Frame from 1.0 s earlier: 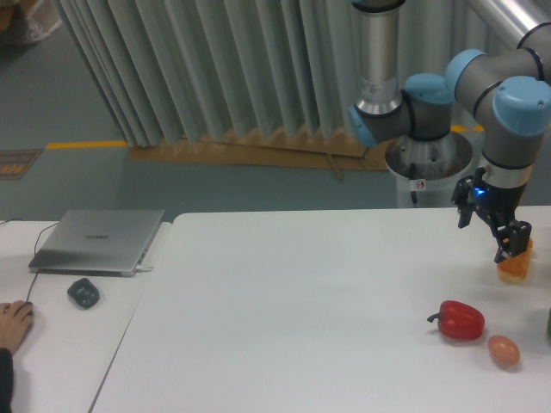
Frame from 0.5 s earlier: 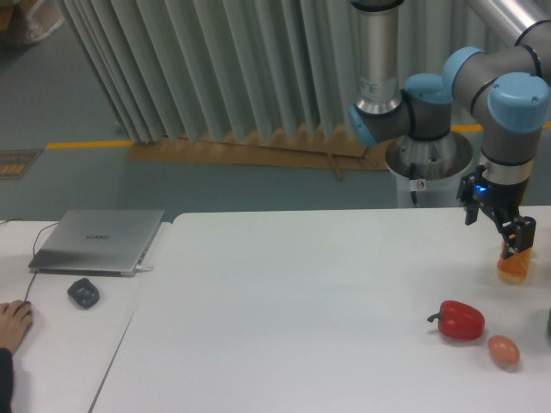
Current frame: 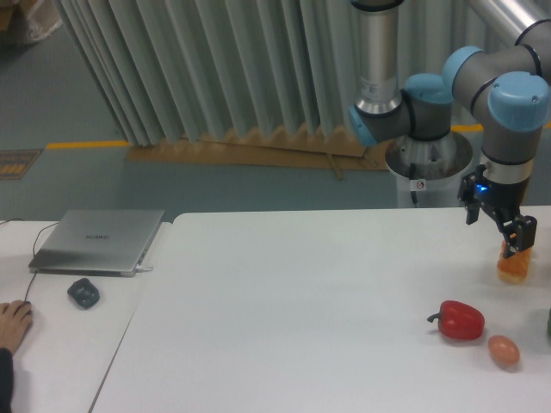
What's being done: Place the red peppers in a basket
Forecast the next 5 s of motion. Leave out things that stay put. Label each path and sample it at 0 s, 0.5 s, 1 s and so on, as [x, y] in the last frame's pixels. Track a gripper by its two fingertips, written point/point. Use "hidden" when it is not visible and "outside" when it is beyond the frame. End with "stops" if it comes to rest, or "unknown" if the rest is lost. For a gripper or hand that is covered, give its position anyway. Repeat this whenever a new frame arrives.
red bell pepper: [460, 320] [460, 320] [460, 320] [460, 320] [460, 320] [460, 320] [460, 320] [460, 320] [458, 320] [460, 312] [480, 284]
robot gripper: [470, 223]/[507, 256] [470, 223]/[507, 256] [477, 226]/[519, 257] [479, 245]/[525, 274] [463, 274]/[499, 304] [447, 288]/[464, 311] [451, 298]/[470, 322] [453, 311]/[476, 336] [453, 315]/[476, 338] [460, 306]/[481, 323] [477, 275]/[501, 292]

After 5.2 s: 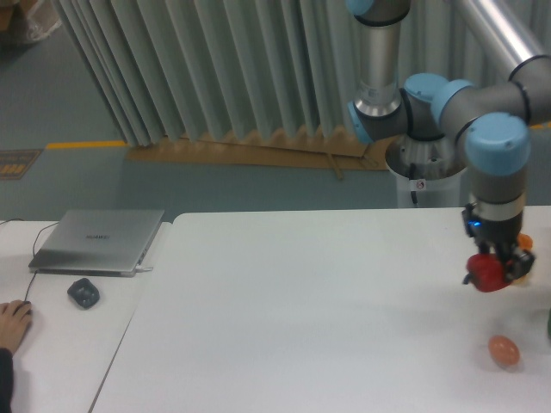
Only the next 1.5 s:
red bell pepper: [488, 272] [549, 252] hidden hidden

